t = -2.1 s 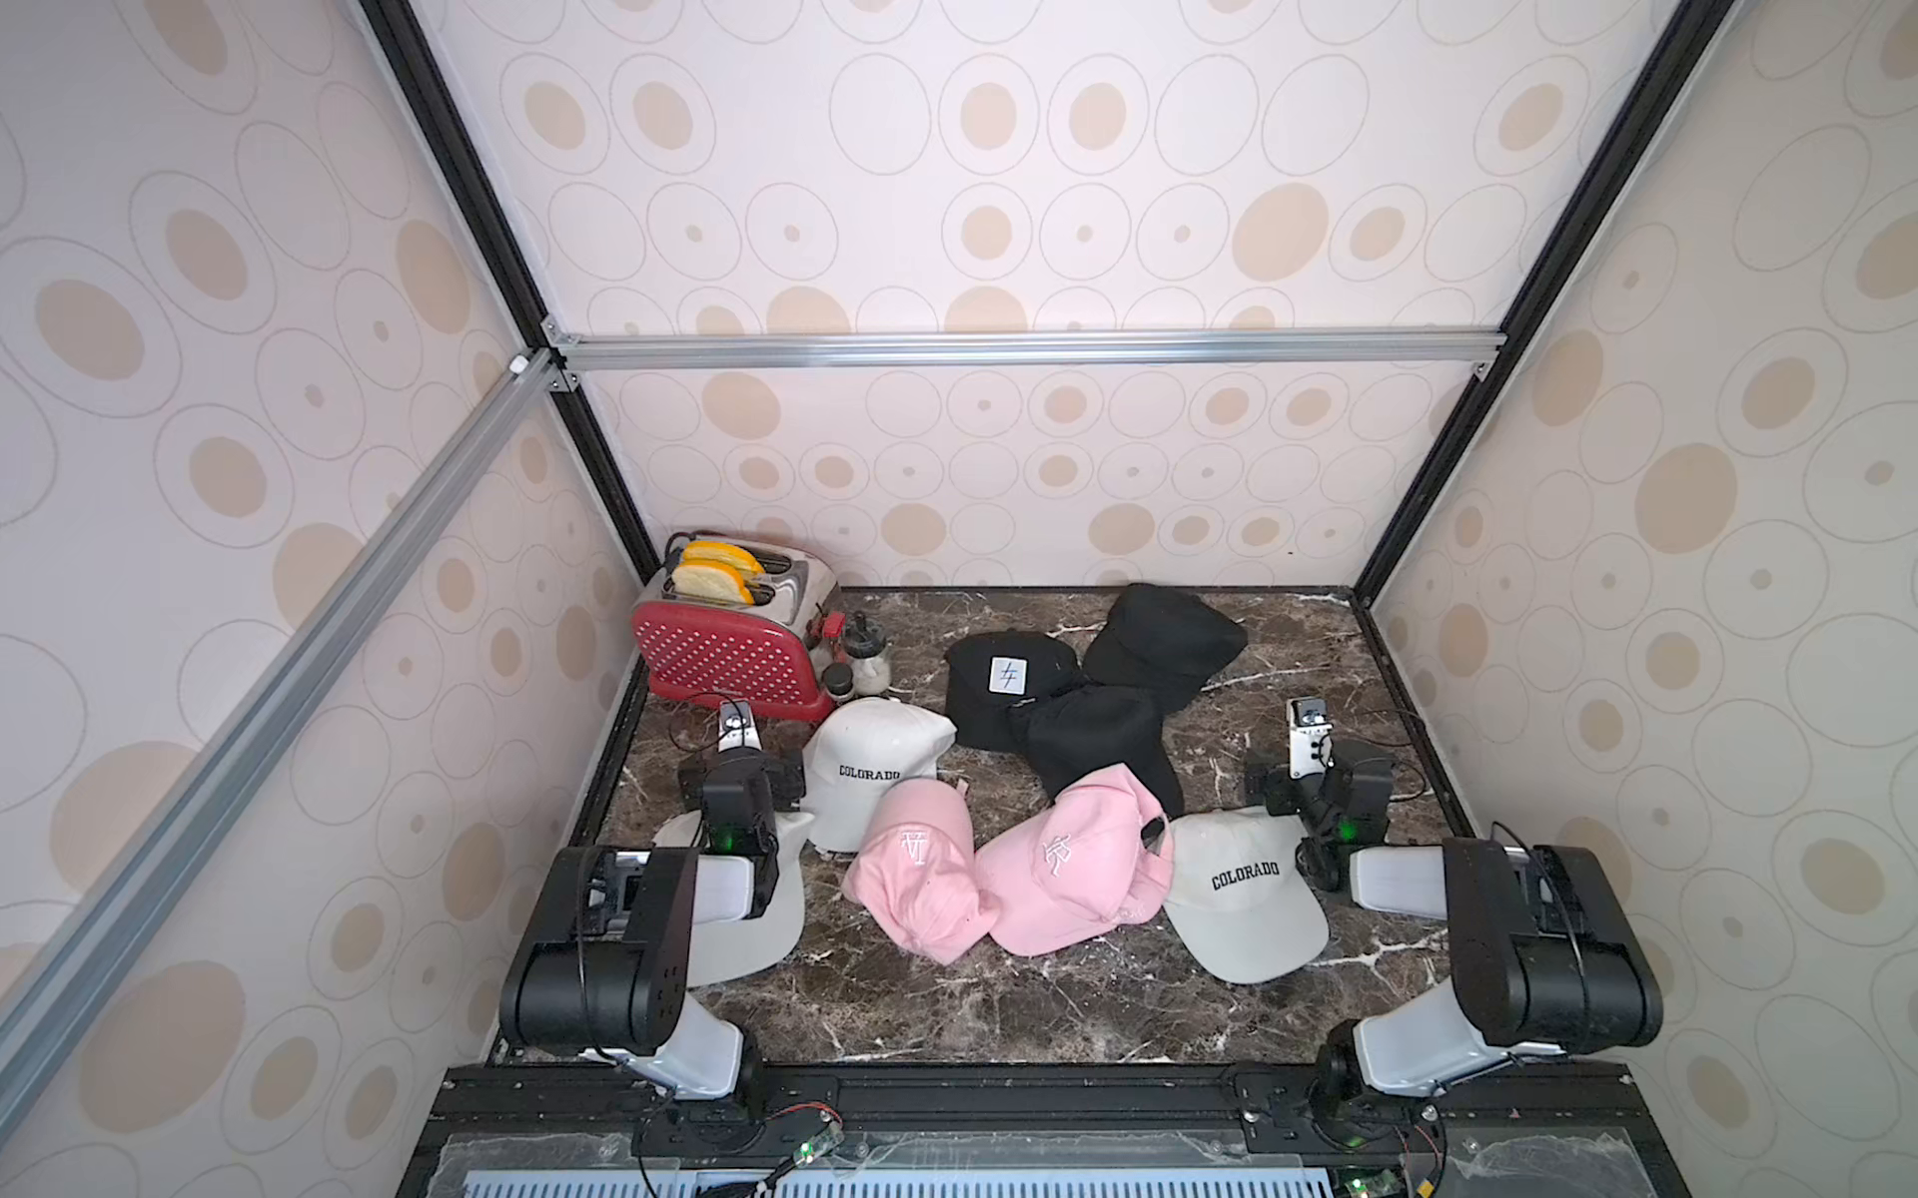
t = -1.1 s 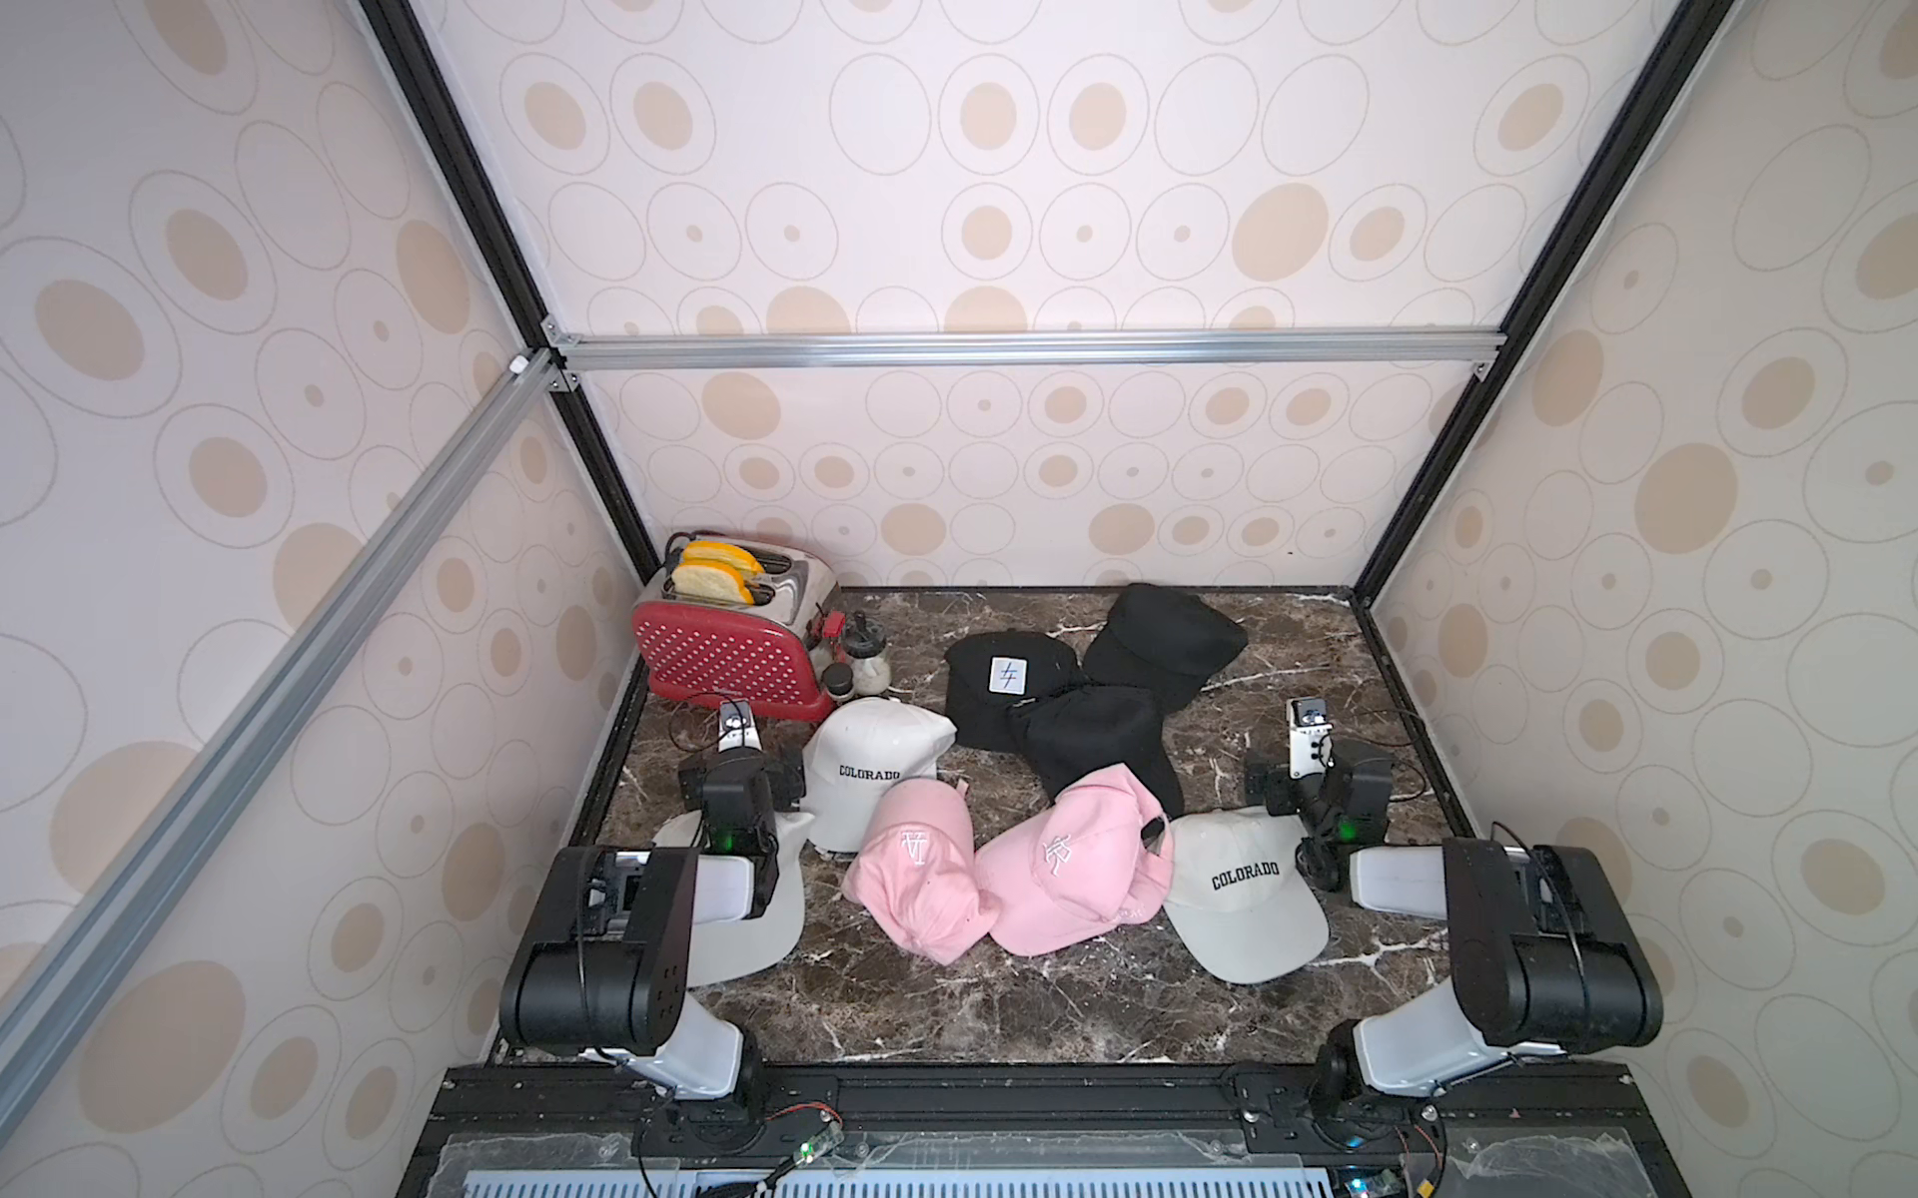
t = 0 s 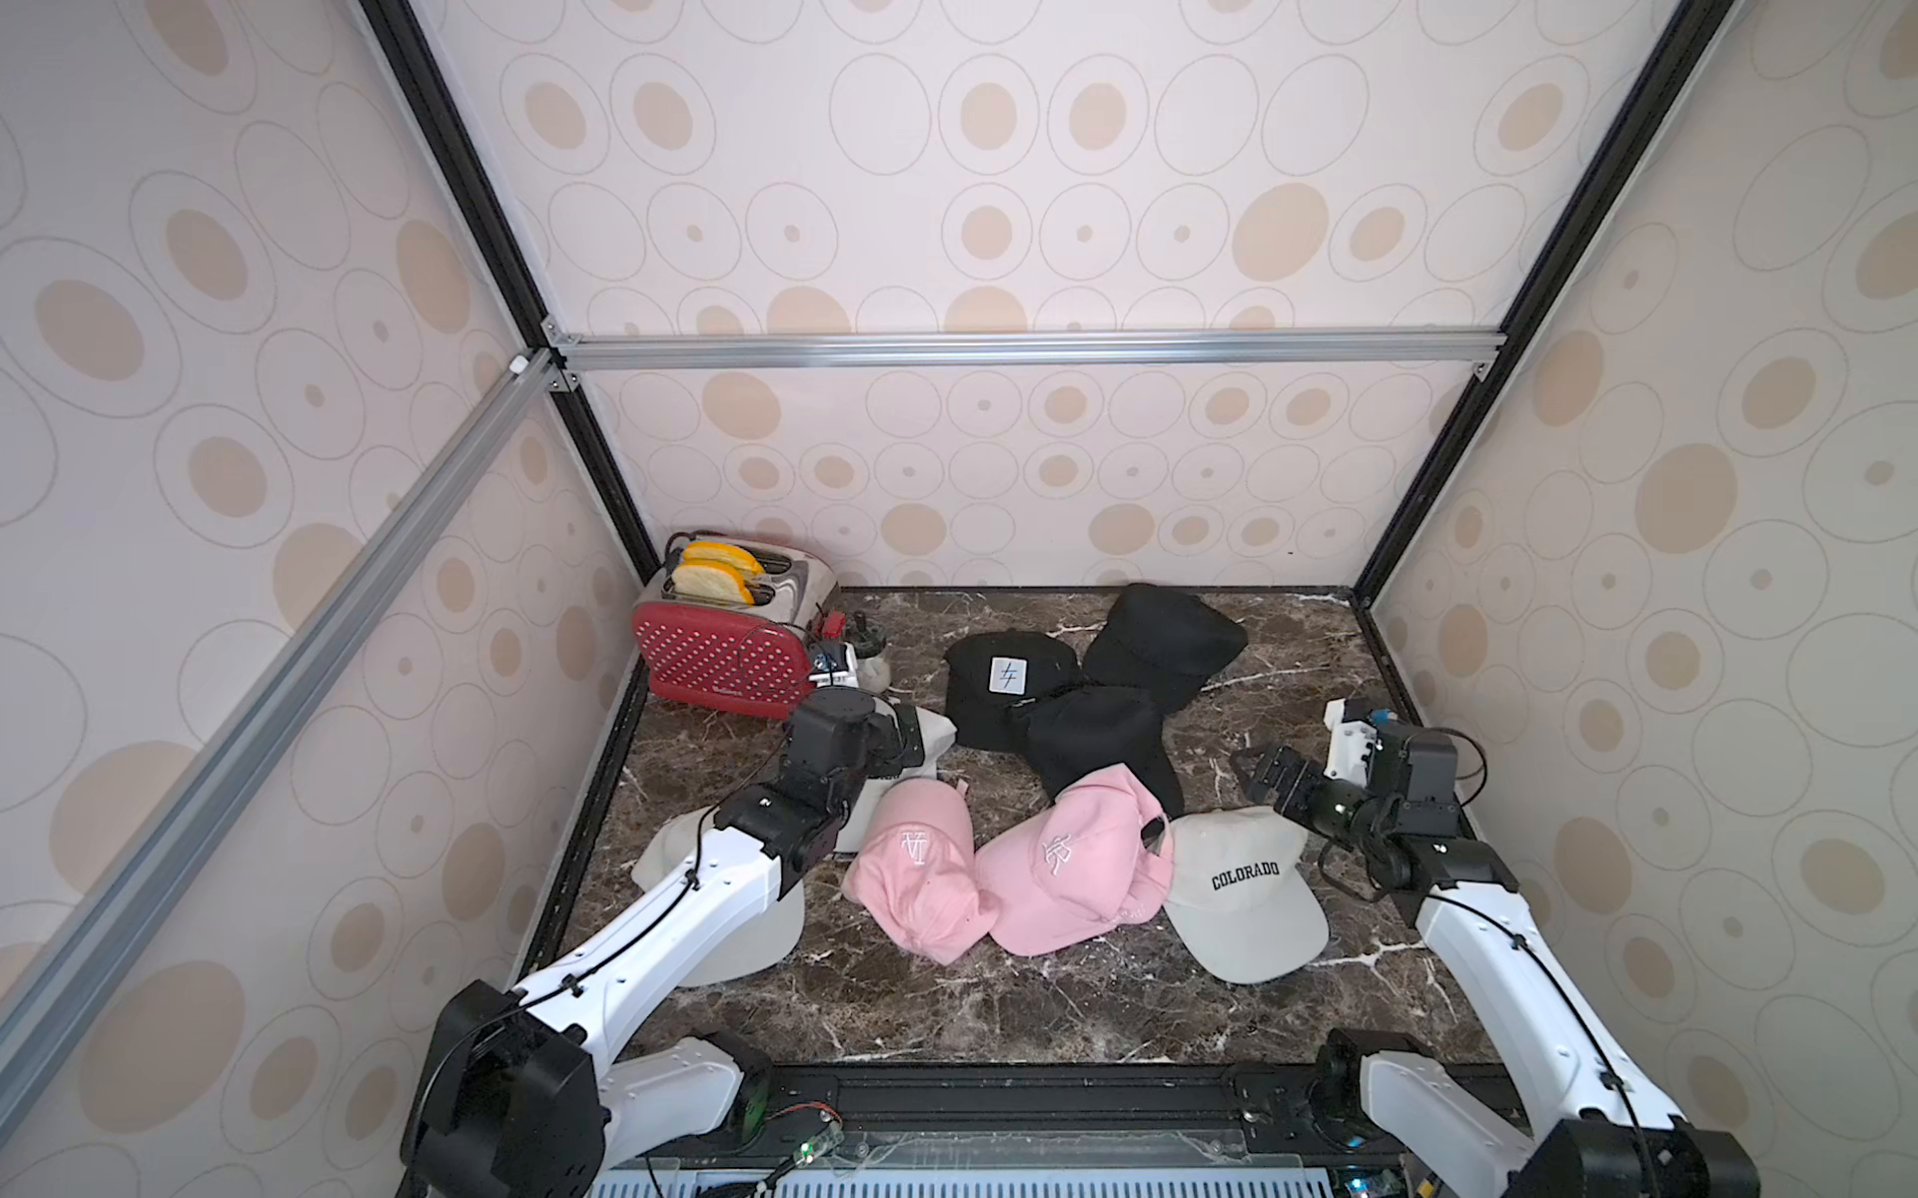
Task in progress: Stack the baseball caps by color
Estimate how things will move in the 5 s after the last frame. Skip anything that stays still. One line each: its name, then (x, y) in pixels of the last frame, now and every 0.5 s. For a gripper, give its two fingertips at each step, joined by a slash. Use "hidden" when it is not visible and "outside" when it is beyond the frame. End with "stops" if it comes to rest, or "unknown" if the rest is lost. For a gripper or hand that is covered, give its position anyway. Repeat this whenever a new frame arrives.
pink cap with NY logo: (1073, 863) (1073, 863) (1070, 863) (1070, 851) (1047, 876) (1026, 897) stops
pink cap with LA logo: (920, 872) (920, 872) (920, 872) (926, 875) (904, 899) (885, 902) stops
left gripper: (875, 710)/(929, 734) (908, 791)/(944, 830) (941, 788)/(965, 830) (965, 800)/(965, 839) (963, 830)/(960, 859) (938, 831)/(937, 853) (945, 834)/(945, 860) (973, 862)/(967, 893) (1016, 898)/(999, 934) (1021, 907)/(1006, 943) (1031, 909)/(1014, 947)
right gripper: (1232, 770)/(1274, 749) (1139, 878)/(1166, 854) (1100, 872)/(1124, 848) (1100, 845)/(1112, 833) (1077, 865)/(1089, 850) (1059, 869)/(1066, 856) (1071, 858)/(1075, 839) (1123, 890)/(1123, 858) (1116, 904)/(1126, 879) (1096, 901)/(1108, 882) (1088, 888)/(1099, 872)

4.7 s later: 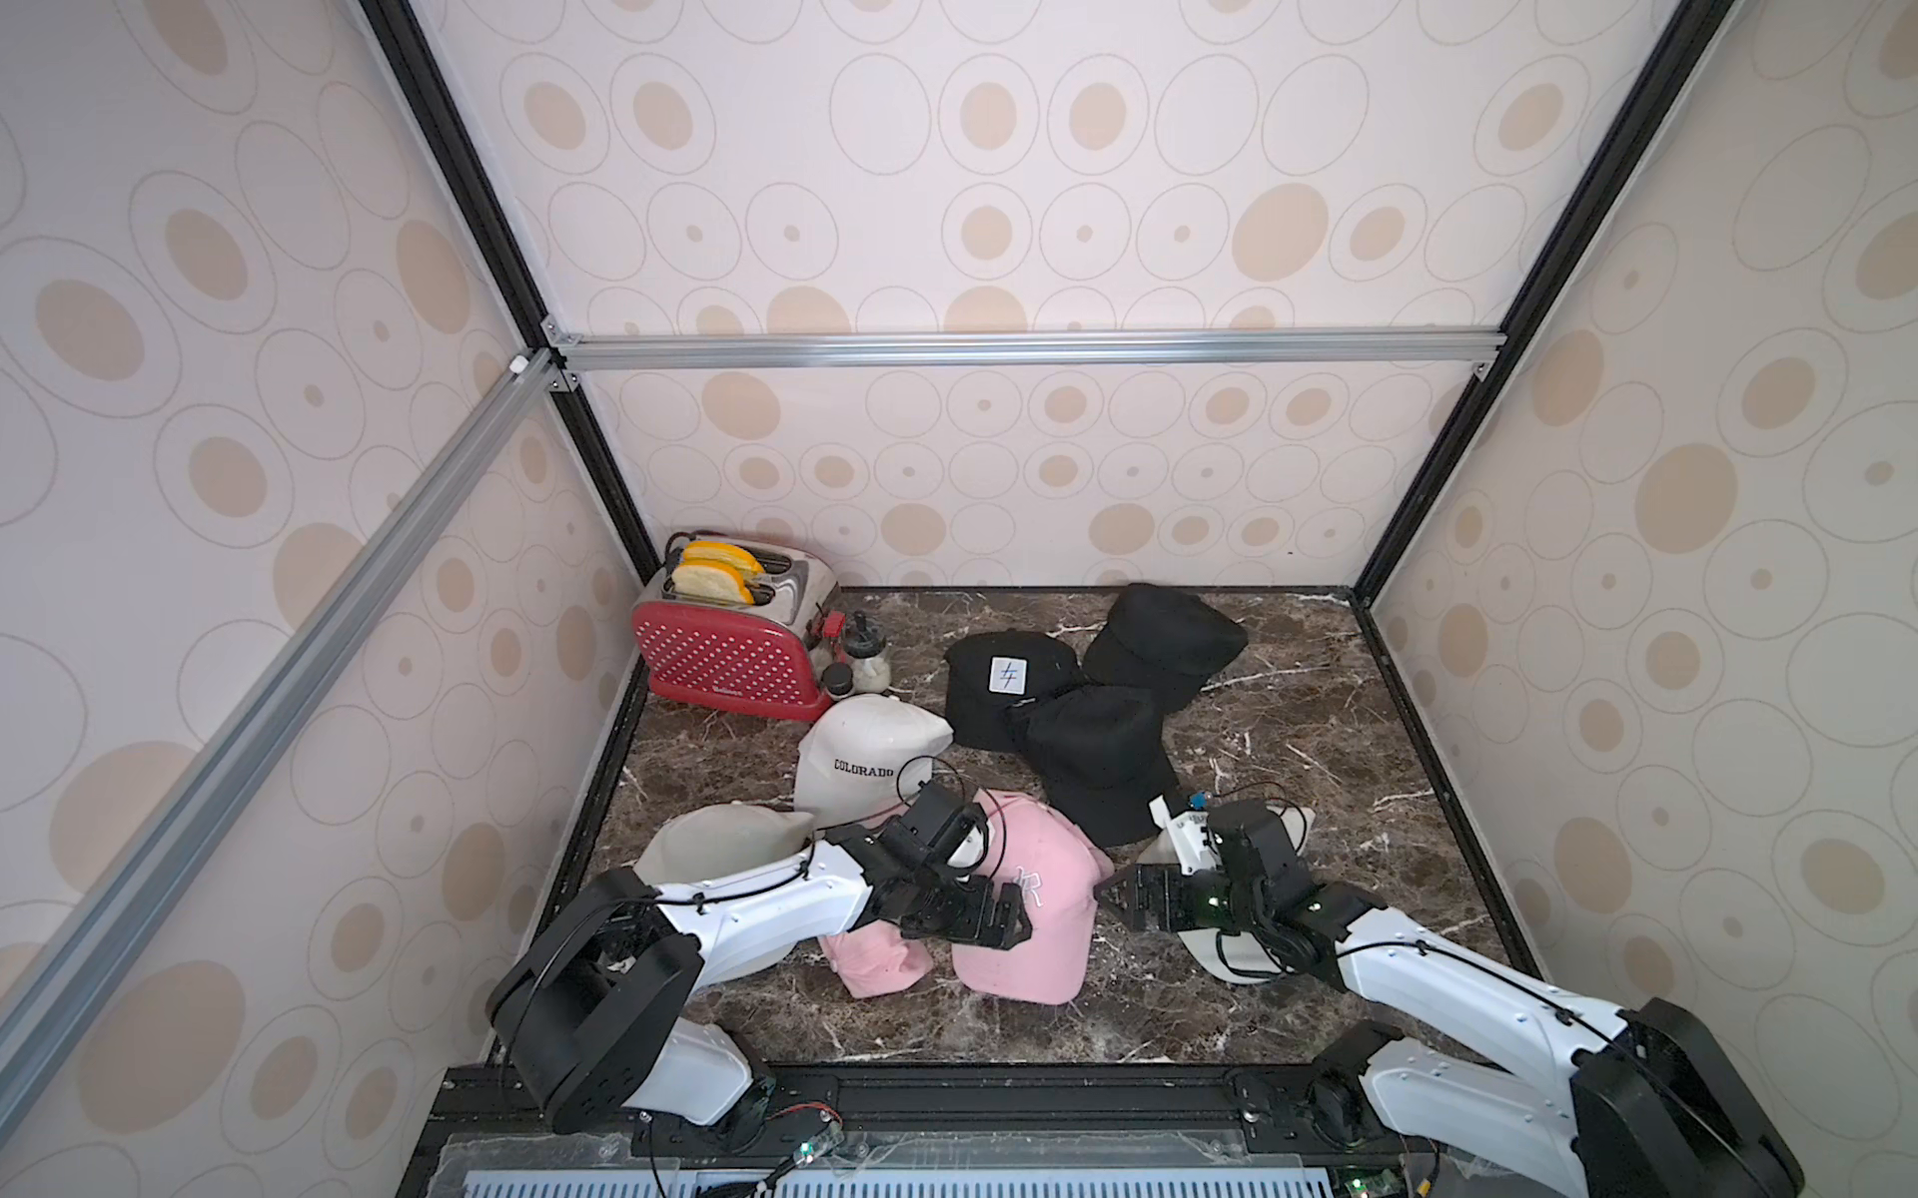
pink cap with NY logo: (1025, 896) (1031, 898) (1064, 907) (1085, 869) (1077, 863) stops
left gripper: (1031, 907)/(1016, 943) (1031, 910)/(1013, 949) (1070, 925)/(1049, 961) (1088, 884)/(1070, 916) (1077, 884)/(1059, 919) (1067, 884)/(1049, 922) (1062, 845)/(1044, 881) (1075, 807)/(1056, 843) (1024, 788)/(1007, 832) (893, 845)/(867, 889) (857, 877)/(836, 917)
right gripper: (1094, 896)/(1106, 878) (1085, 884)/(1094, 869) (1079, 869)/(1091, 857) (1094, 833)/(1106, 821) (1101, 851)/(1112, 837) (1109, 869)/(1118, 854) (1109, 850)/(1121, 838) (1110, 845)/(1121, 834) (1141, 852)/(1152, 833) (1135, 836)/(1147, 819) (1112, 827)/(1123, 815)

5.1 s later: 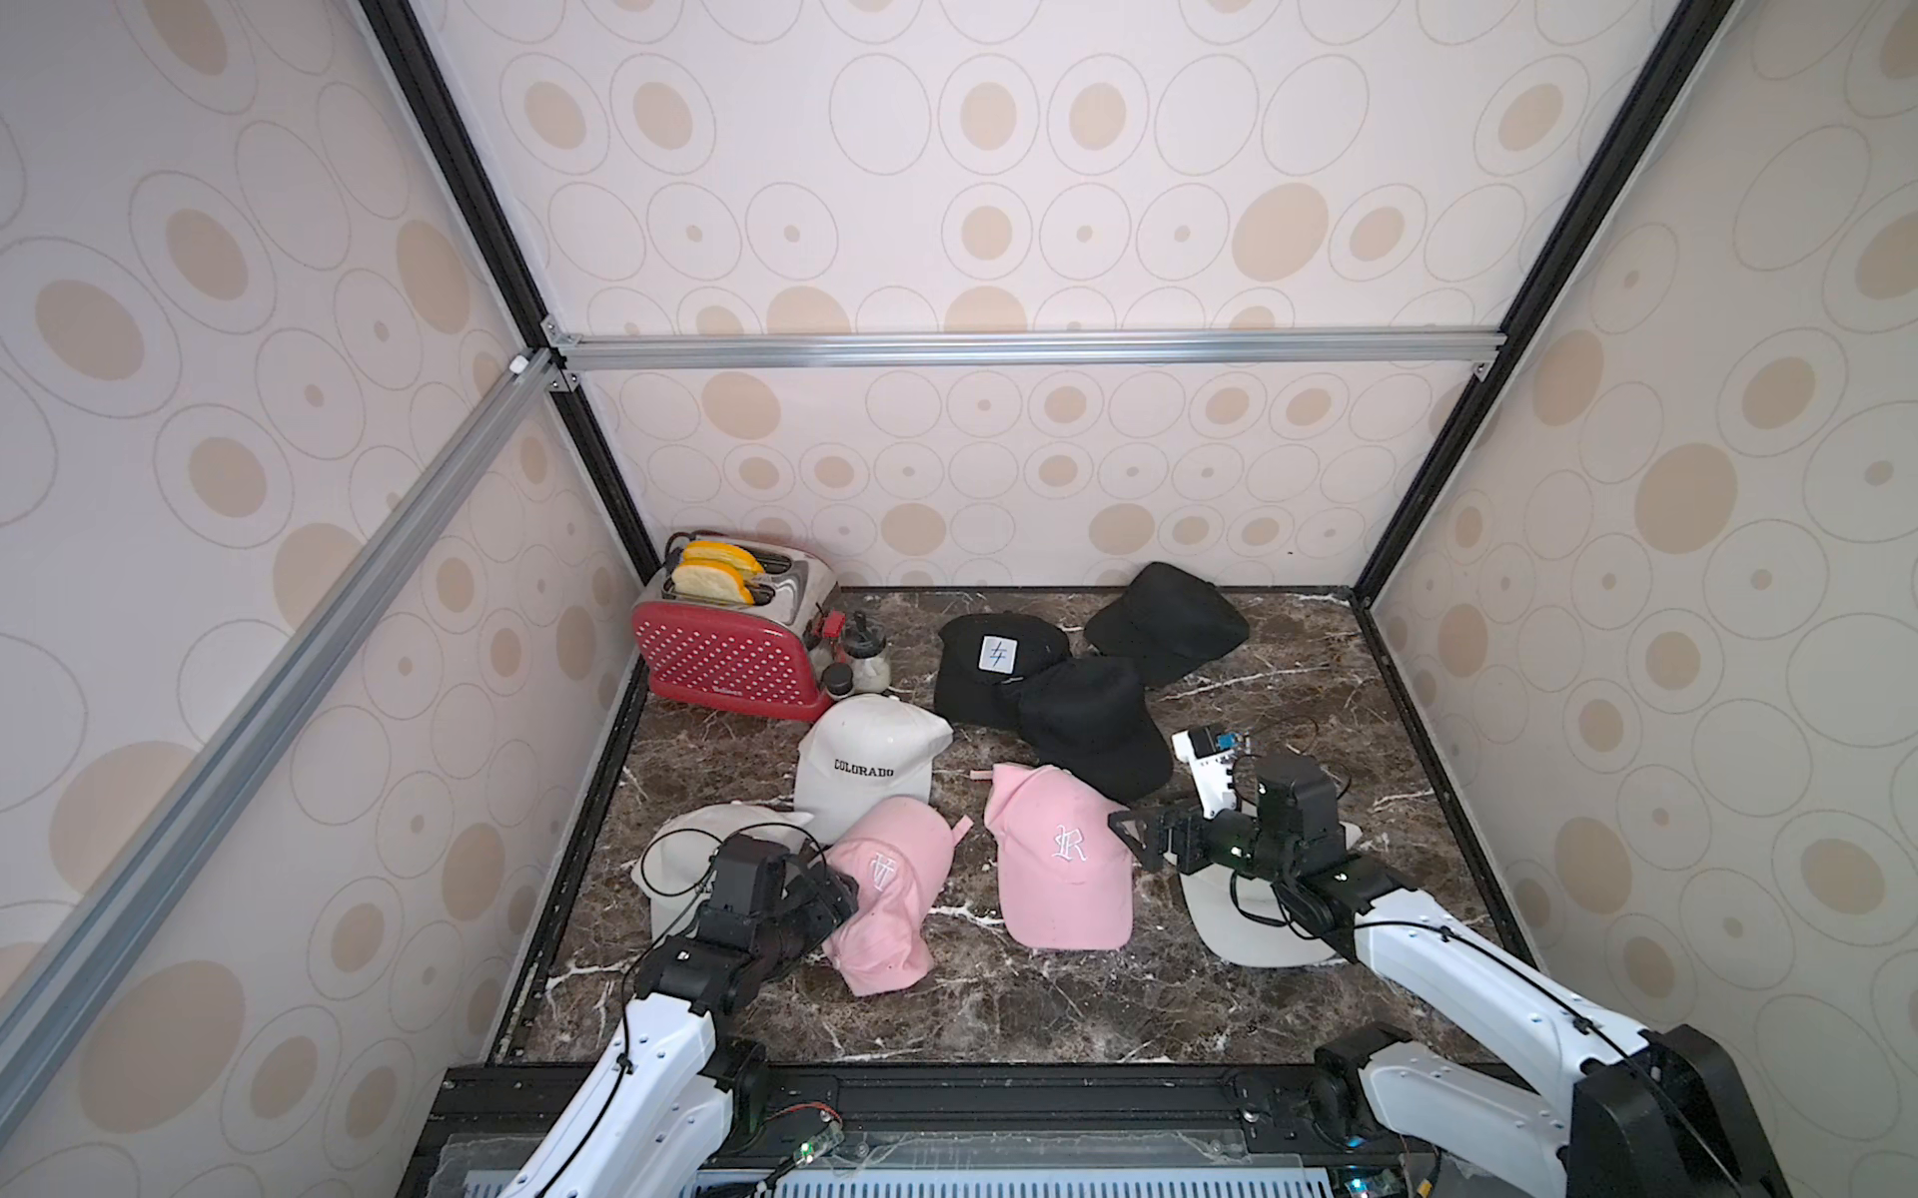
pink cap with LA logo: (887, 893) (884, 885) (874, 871) (856, 832) (929, 783) (1000, 808) (996, 851) (1005, 857) (1041, 831) (1055, 806) (1064, 783)
left gripper: (857, 881)/(839, 919) (841, 883)/(836, 904) (842, 850)/(841, 863) (855, 798)/(855, 810) (937, 752)/(936, 761) (992, 785)/(988, 794) (989, 832)/(986, 841) (1007, 844)/(1002, 853) (1007, 842)/(1001, 851) (1007, 764)/(999, 778) (1008, 712)/(1001, 728)
right gripper: (1106, 827)/(1118, 815) (1098, 821)/(1110, 809) (1102, 810)/(1114, 798) (1126, 798)/(1138, 786) (1124, 796)/(1136, 784) (1121, 810)/(1133, 794) (1089, 833)/(1101, 794) (1072, 846)/(1092, 804) (1073, 848)/(1080, 832) (1099, 825)/(1103, 815) (1118, 803)/(1120, 794)

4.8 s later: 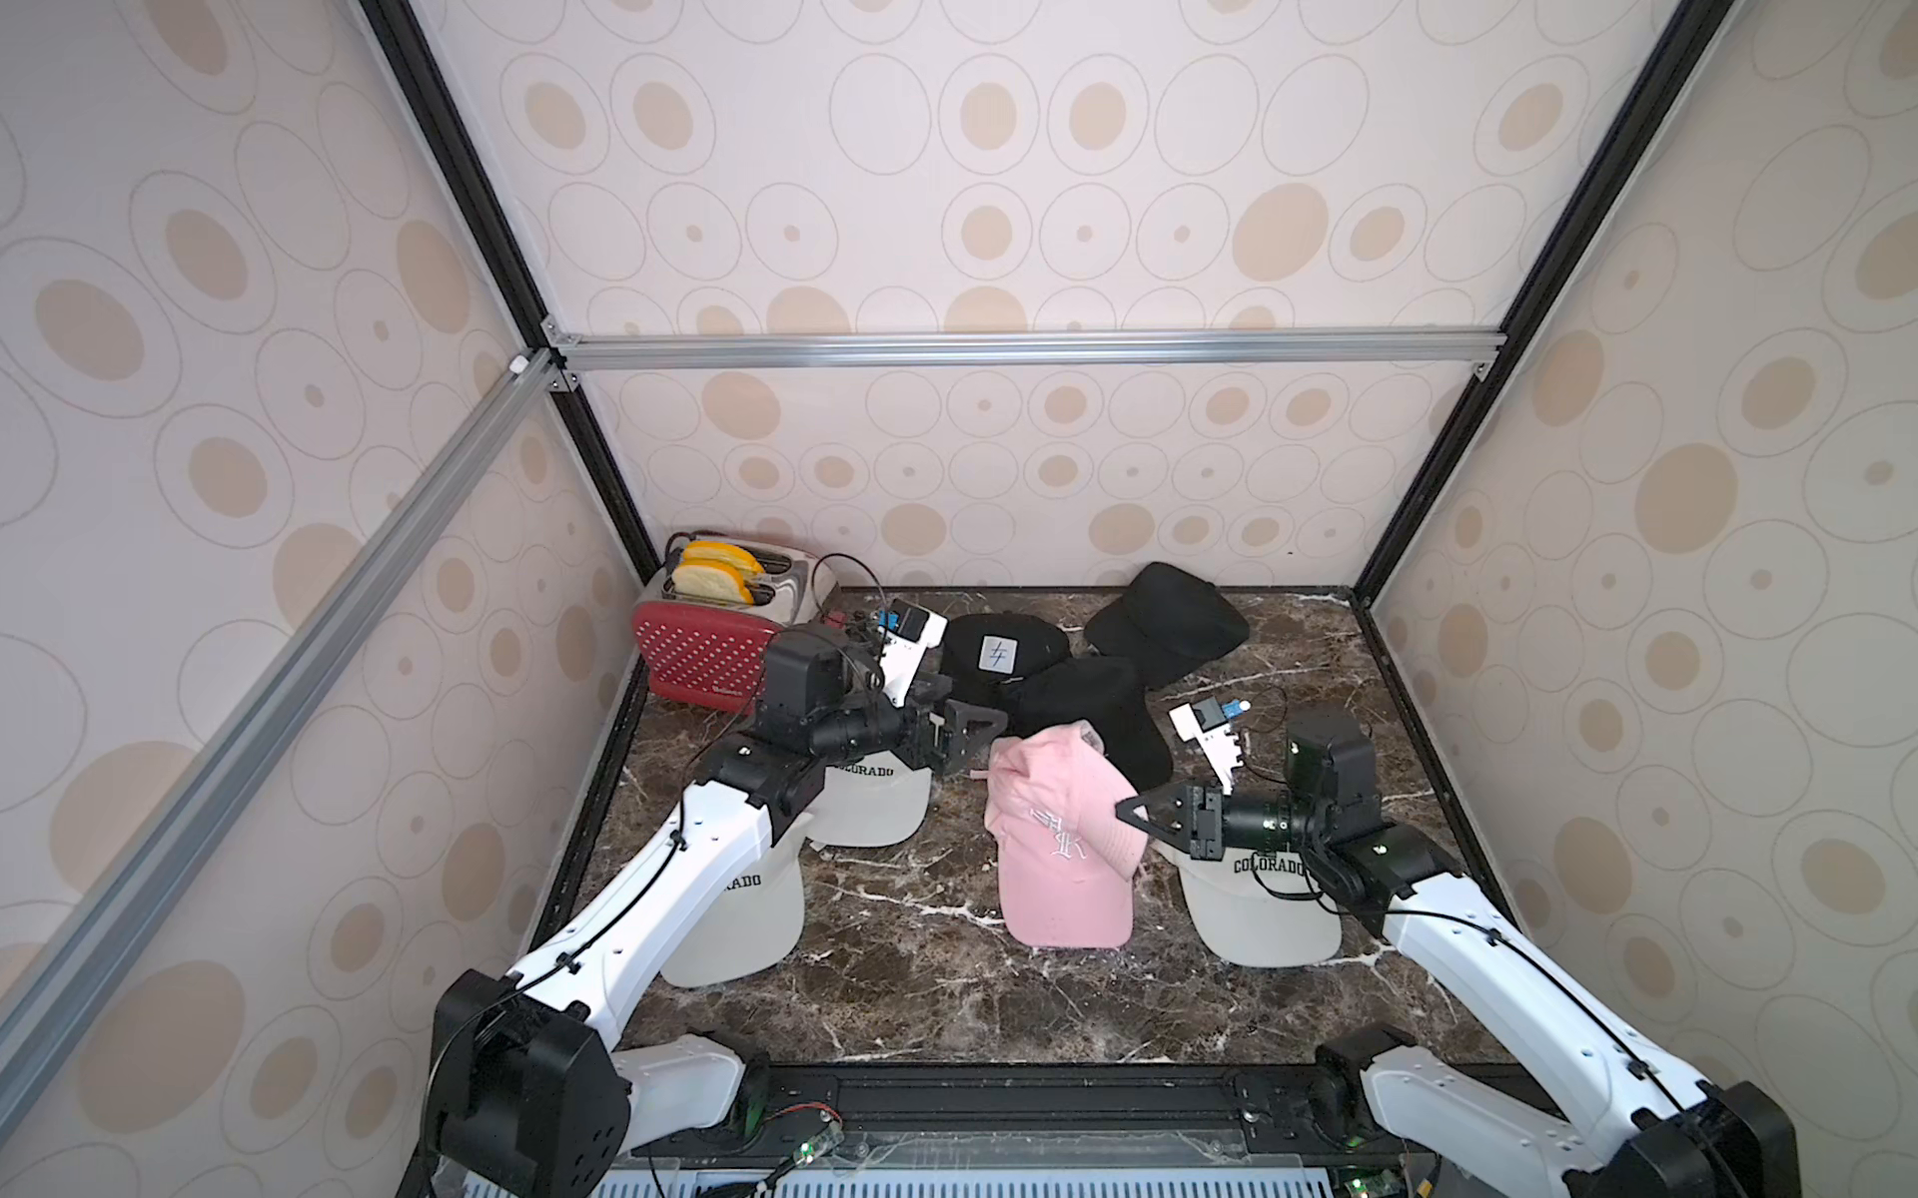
pink cap with LA logo: (1061, 794) (1067, 772) (1074, 750) (1080, 735) (1075, 743) (1039, 784) (1040, 839) (1064, 851) stops
left gripper: (1007, 716)/(998, 734) (1009, 707)/(1003, 722) (1011, 698)/(1009, 710) (1021, 695)/(1021, 704) (1035, 705)/(1034, 714) (1012, 743)/(1009, 752) (1034, 807)/(1028, 816) (1073, 824)/(1064, 833) (1078, 817)/(1061, 830) (1067, 787)/(1033, 805) (1031, 758)/(1014, 780)
right gripper: (1115, 812)/(1118, 803) (1120, 793)/(1123, 784) (1126, 774)/(1129, 765) (1129, 762)/(1132, 752) (1127, 778)/(1129, 764) (1132, 831)/(1134, 812) (1148, 846)/(1155, 826) (1163, 839)/(1172, 821) (1161, 840)/(1170, 823) (1149, 841)/(1158, 825) (1116, 837)/(1126, 818)

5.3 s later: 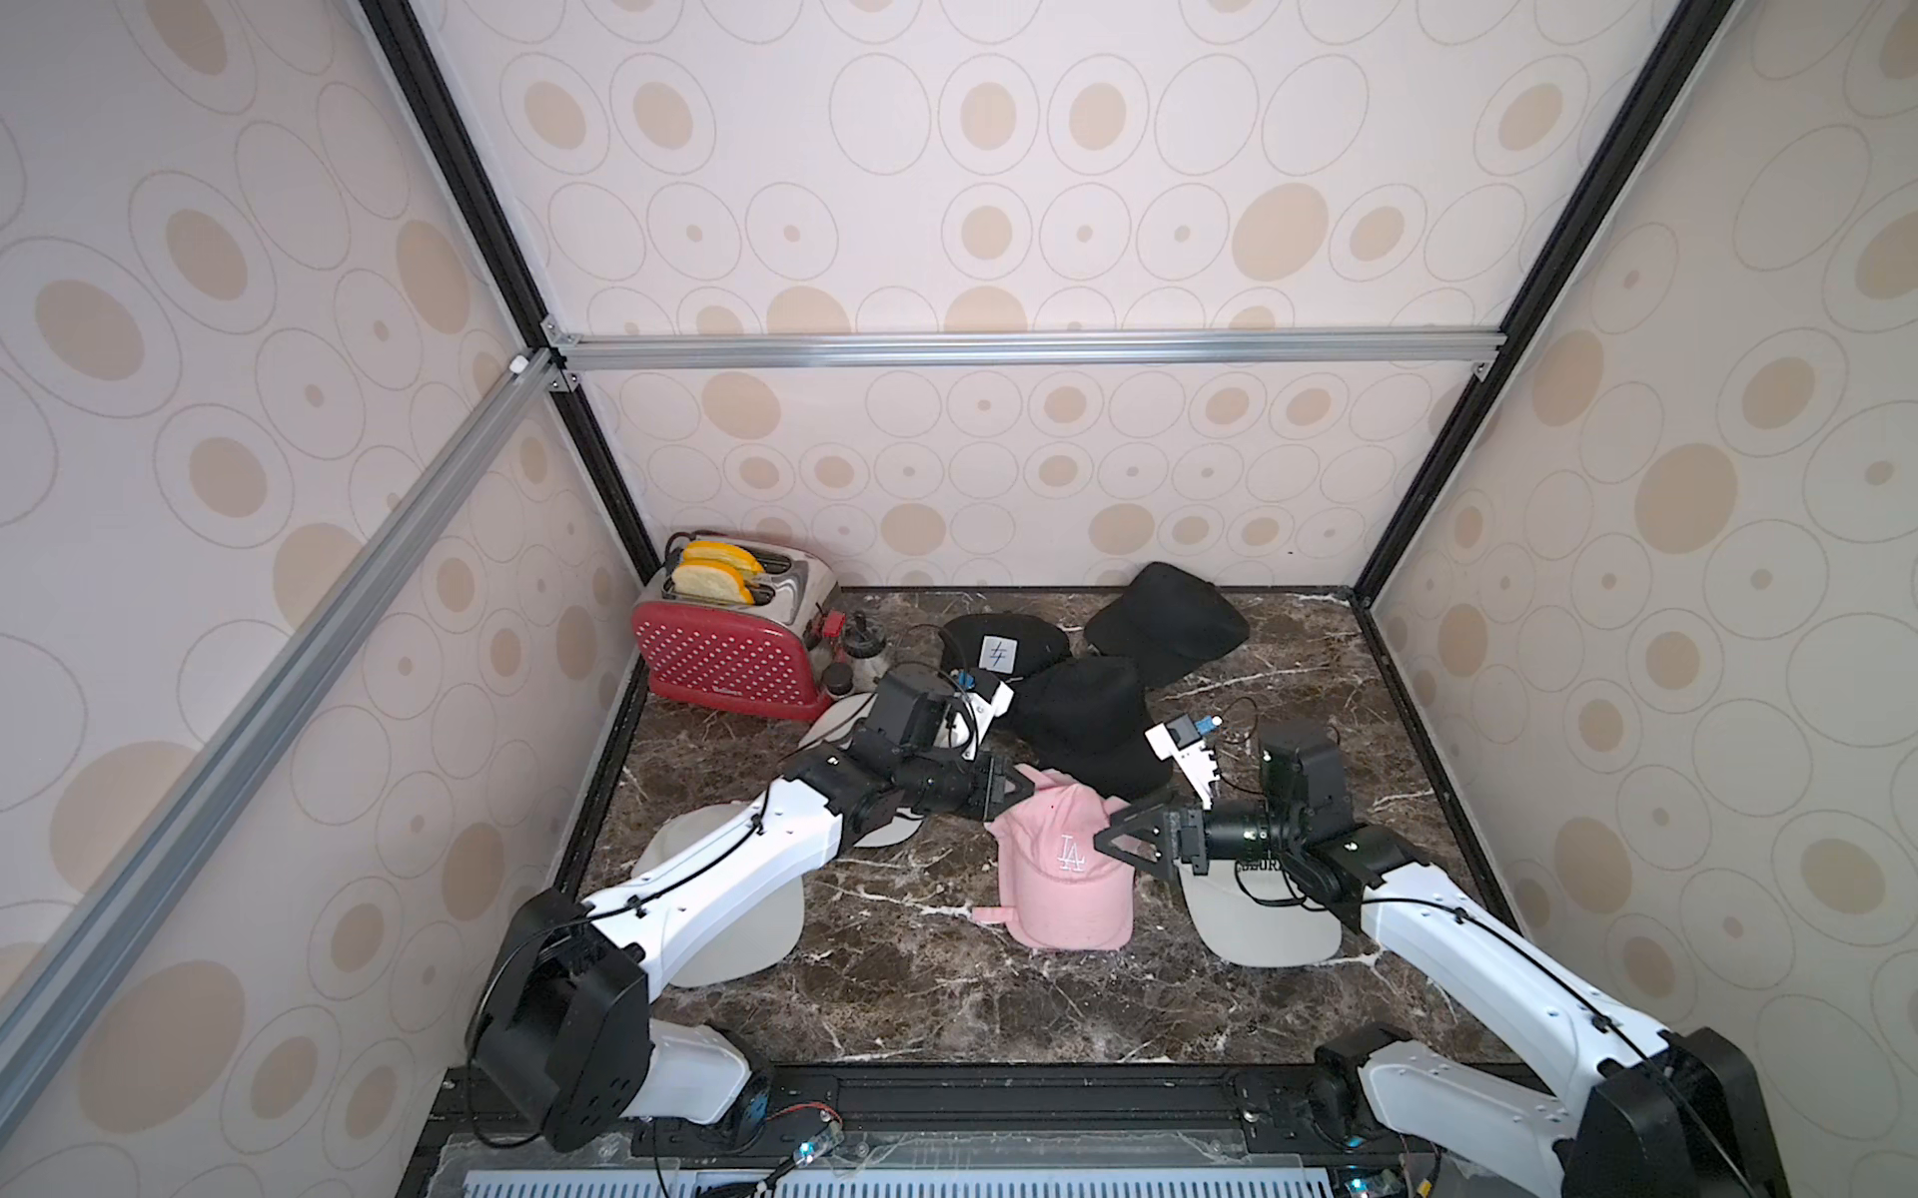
left gripper: (1037, 785)/(1019, 806) (1031, 812)/(1019, 833) (1022, 789)/(1010, 816) (1027, 804)/(1015, 831) (1050, 828)/(1038, 846) (1035, 812)/(1024, 833) (1019, 810)/(1010, 834) (997, 798)/(988, 828) (994, 802)/(985, 835) (989, 809)/(980, 842) (983, 818)/(974, 851)
right gripper: (1091, 845)/(1106, 824) (1082, 851)/(1094, 836) (1110, 839)/(1119, 827) (1122, 842)/(1131, 830) (1093, 848)/(1102, 836) (1082, 851)/(1091, 838) (1114, 852)/(1123, 834) (1203, 848)/(1213, 821) (1254, 847)/(1268, 813) (1254, 831)/(1265, 803) (1271, 827)/(1280, 803)

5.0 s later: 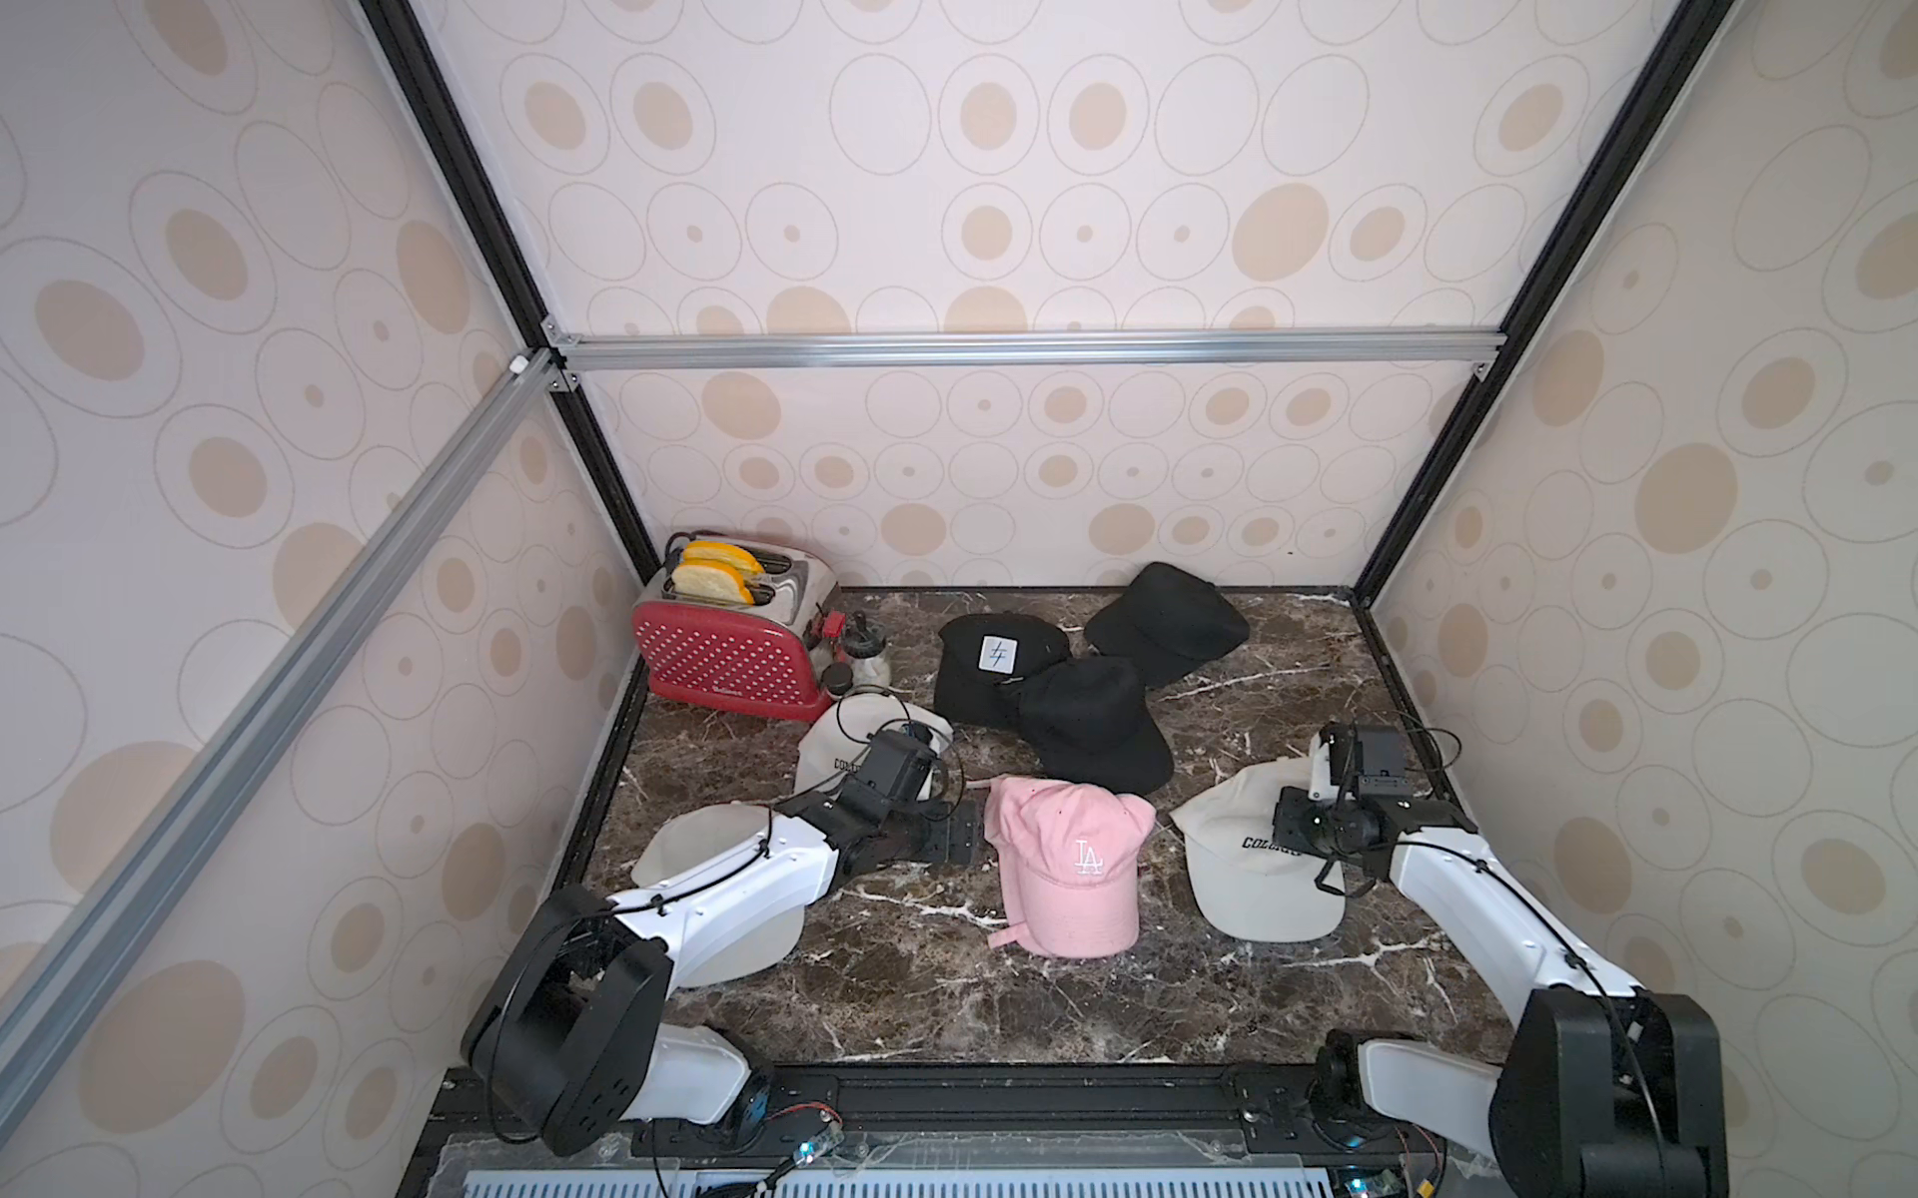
white Colorado cap: (1262, 851) (1241, 872) (1235, 875) (1235, 875) (1235, 875) (1235, 875) (1235, 875) (1235, 875) (1235, 875) (1230, 876) (1208, 881)
right gripper: (1271, 827)/(1280, 803) (1259, 848)/(1268, 824) (1250, 854)/(1259, 830) (1215, 821)/(1224, 792) (1138, 836)/(1150, 818) (1094, 868)/(1104, 853) (1128, 855)/(1138, 836) (1178, 830)/(1189, 806) (1215, 825)/(1226, 798) (1226, 848)/(1235, 823) (1211, 863)/(1220, 848)

